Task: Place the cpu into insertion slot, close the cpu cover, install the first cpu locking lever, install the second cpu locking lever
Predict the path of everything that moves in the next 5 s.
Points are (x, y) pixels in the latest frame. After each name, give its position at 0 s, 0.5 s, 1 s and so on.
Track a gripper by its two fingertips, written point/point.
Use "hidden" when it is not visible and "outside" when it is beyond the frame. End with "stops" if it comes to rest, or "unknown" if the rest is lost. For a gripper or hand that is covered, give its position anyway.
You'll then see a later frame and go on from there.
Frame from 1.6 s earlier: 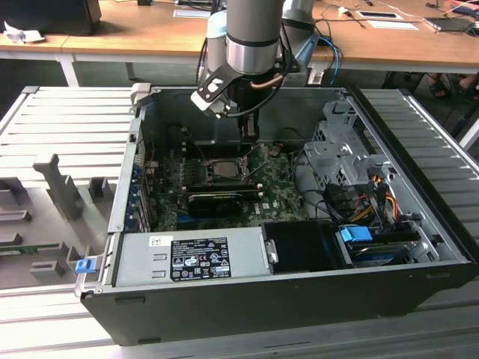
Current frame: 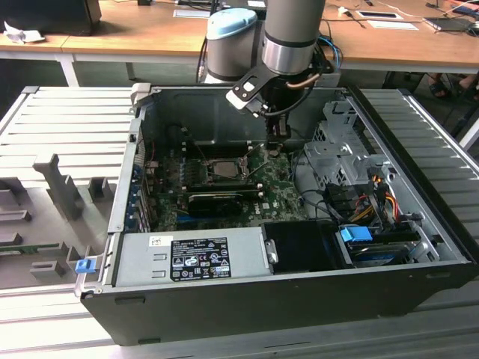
metal CPU socket cover: (255, 160) (254, 159) (253, 159) (252, 158) (250, 158) (248, 157) (241, 158) (235, 160) (231, 163) (228, 165) (227, 167)
gripper: (272, 149)/(272, 149) (278, 151)/(278, 150) (273, 153)/(273, 153) (269, 153)/(269, 153) (266, 153)/(266, 153) (260, 154)/(260, 153) (254, 154)/(254, 154) (243, 155)/(243, 155) (240, 160)/(240, 159) (234, 161)/(234, 161) (233, 162)/(233, 162)

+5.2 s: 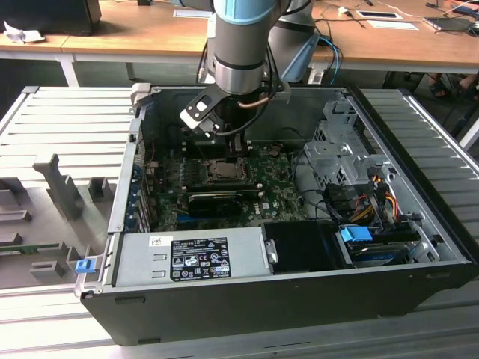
gripper: (231, 162)/(231, 162) (227, 163)/(227, 162) (225, 163)/(225, 163) (222, 162)/(222, 162) (222, 159)/(222, 159) (223, 154)/(223, 154) (222, 150)/(222, 150) stops

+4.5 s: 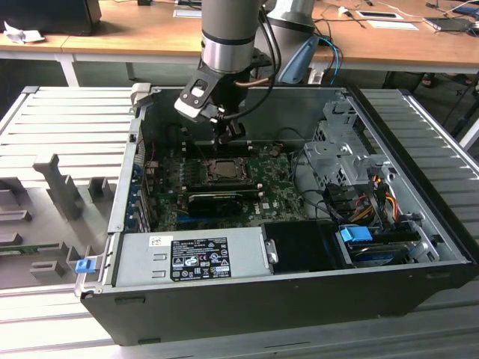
gripper: (221, 150)/(221, 150) (220, 150)/(220, 150) (220, 150)/(220, 150) (219, 151)/(219, 151) (219, 151)/(218, 151) (222, 152)/(222, 152) (221, 152)/(221, 152) (221, 153)/(220, 153) (220, 154)/(220, 154) (220, 154)/(220, 154) (211, 154)/(211, 154)

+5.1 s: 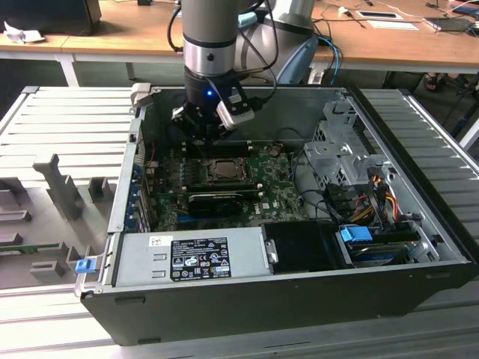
metal CPU locking lever: (198, 147) (198, 147) (198, 147) (198, 147) (198, 147) (201, 147) (207, 147) (215, 149) (222, 153) stops
gripper: (209, 154)/(209, 154) (194, 154)/(194, 154) (187, 151)/(187, 151) (184, 147)/(183, 147) (184, 146)/(183, 146) (188, 143)/(188, 143) (199, 142)/(199, 142) (209, 141)/(208, 141) (221, 139)/(221, 139) (221, 142)/(221, 142) (225, 147)/(224, 147)

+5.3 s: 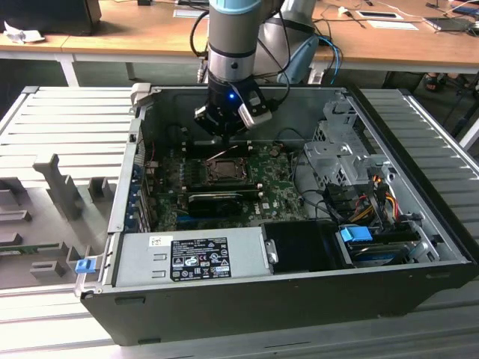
gripper: (225, 148)/(225, 148) (228, 150)/(227, 150) (230, 151)/(229, 151) (232, 152)/(231, 152) (232, 154)/(232, 154) (232, 155)/(232, 155) (232, 156)/(232, 156) stops

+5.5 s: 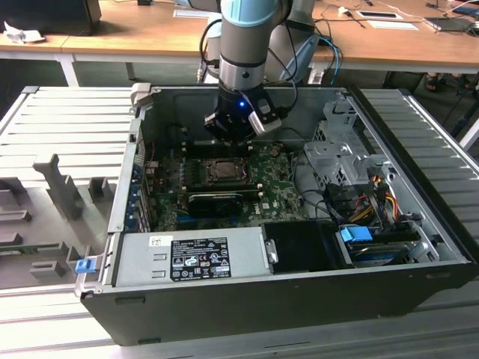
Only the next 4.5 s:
gripper: (233, 153)/(233, 153) (233, 151)/(233, 151) (233, 152)/(233, 153) (234, 153)/(233, 153) (234, 154)/(233, 154) (234, 156)/(234, 156) (234, 153)/(234, 153) (235, 144)/(235, 144) (236, 149)/(236, 149) (237, 161)/(237, 161)

